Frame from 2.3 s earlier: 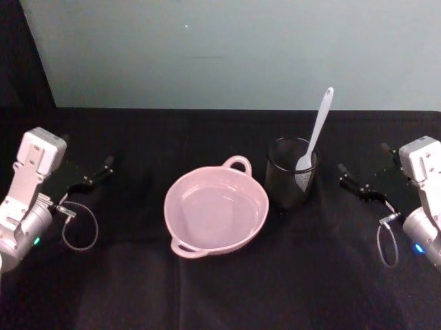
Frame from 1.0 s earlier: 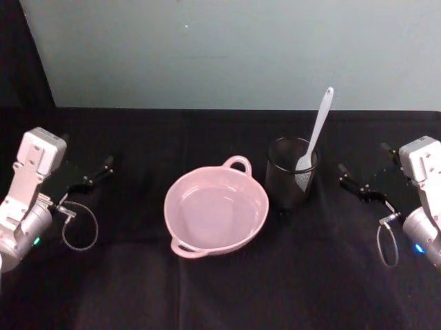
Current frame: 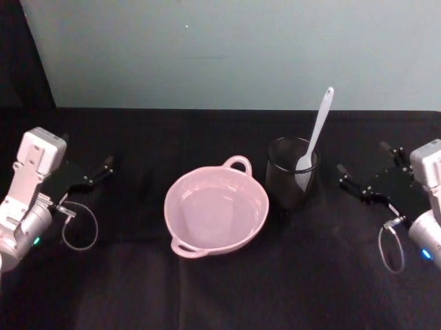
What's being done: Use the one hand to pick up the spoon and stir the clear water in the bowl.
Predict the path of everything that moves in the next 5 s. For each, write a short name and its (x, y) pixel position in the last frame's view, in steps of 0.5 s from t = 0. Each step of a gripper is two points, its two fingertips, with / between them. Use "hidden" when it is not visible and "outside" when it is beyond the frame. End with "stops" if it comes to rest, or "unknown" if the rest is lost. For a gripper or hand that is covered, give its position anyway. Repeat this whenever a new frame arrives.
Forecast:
robot's right gripper: (340, 169)/(380, 147) (338, 164)/(375, 148) (326, 144)/(362, 134) (321, 131)/(358, 123) (308, 125)/(344, 118) (302, 120)/(337, 113) (300, 115)/(336, 108) (300, 114)/(335, 107) (299, 111)/(334, 104) (298, 109)/(333, 102) (303, 108)/(328, 103)

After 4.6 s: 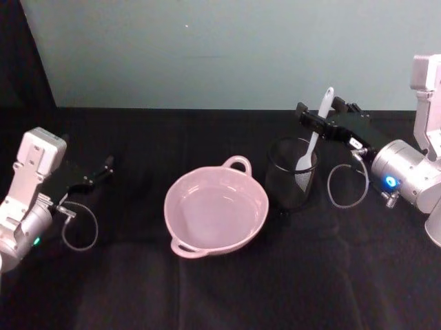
light gray spatula spoon: (313, 142) (313, 142) (309, 144) (311, 142) (322, 124) (290, 123) (258, 122) (226, 121) (215, 150) (206, 175) (204, 180)
robot's right gripper: (298, 109)/(333, 102) (305, 108)/(326, 104) (314, 107)/(320, 106) (317, 105)/(322, 103) (331, 83)/(336, 82) (335, 42)/(340, 41) (282, 40)/(287, 38) (219, 85)/(224, 80) (203, 119)/(208, 114) (198, 146)/(202, 141) (185, 156)/(189, 151)

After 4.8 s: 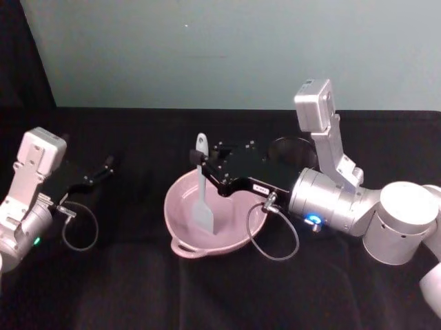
light gray spatula spoon: (202, 185) (207, 173) (213, 162) (216, 156) (214, 174) (193, 175) (194, 163) (213, 152) (215, 162) (205, 179) (195, 171)
robot's right gripper: (192, 156)/(196, 151) (180, 147)/(184, 142) (191, 129)/(196, 125) (210, 127)/(215, 122) (204, 147)/(208, 142) (177, 154)/(181, 149) (182, 131)/(187, 127) (205, 121)/(209, 117) (216, 131)/(220, 126) (196, 150)/(201, 145) (183, 144)/(188, 139)

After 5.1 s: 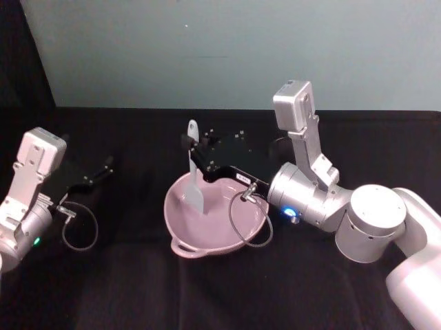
light gray spatula spoon: (194, 169) (209, 157) (220, 166) (207, 168) (194, 171) (213, 168) (225, 171) (208, 196) (197, 181) (216, 163) (216, 181)
robot's right gripper: (184, 140)/(188, 135) (200, 129)/(205, 125) (212, 138)/(217, 133) (192, 151)/(196, 146) (183, 143)/(188, 138) (207, 126)/(212, 122) (220, 143)/(225, 139) (198, 168)/(202, 163) (186, 153)/(191, 148) (208, 135)/(213, 131) (224, 145)/(228, 141)

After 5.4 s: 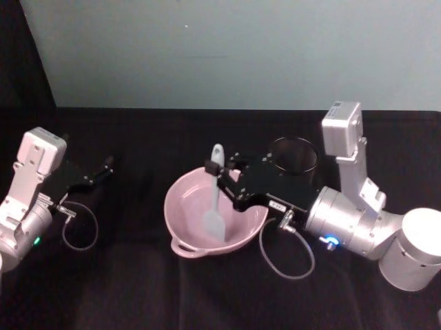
light gray spatula spoon: (215, 195) (219, 178) (222, 161) (232, 163) (218, 184) (206, 178) (219, 165) (227, 177) (215, 191) (207, 179) (215, 152)
robot's right gripper: (206, 166)/(210, 161) (183, 153)/(187, 148) (200, 130)/(205, 126) (229, 130)/(234, 126) (206, 160)/(211, 155) (193, 152)/(198, 147) (209, 131)/(214, 127) (225, 147)/(229, 143) (201, 167)/(206, 162) (190, 148)/(194, 143) (209, 115)/(214, 111)

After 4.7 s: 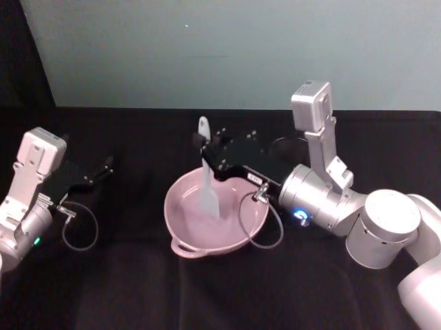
light gray spatula spoon: (207, 170) (220, 140) (237, 119) (266, 98) (295, 92) (310, 104) (314, 123) (311, 139) (311, 146) stops
robot's right gripper: (196, 136)/(201, 131) (215, 105)/(220, 101) (234, 78)/(239, 74) (271, 54)/(277, 51) (302, 49)/(307, 47) (320, 62)/(326, 61) (323, 84)/(328, 84) (321, 101)/(326, 102) (320, 106)/(325, 107) (319, 105)/(325, 106) (310, 103)/(332, 105)

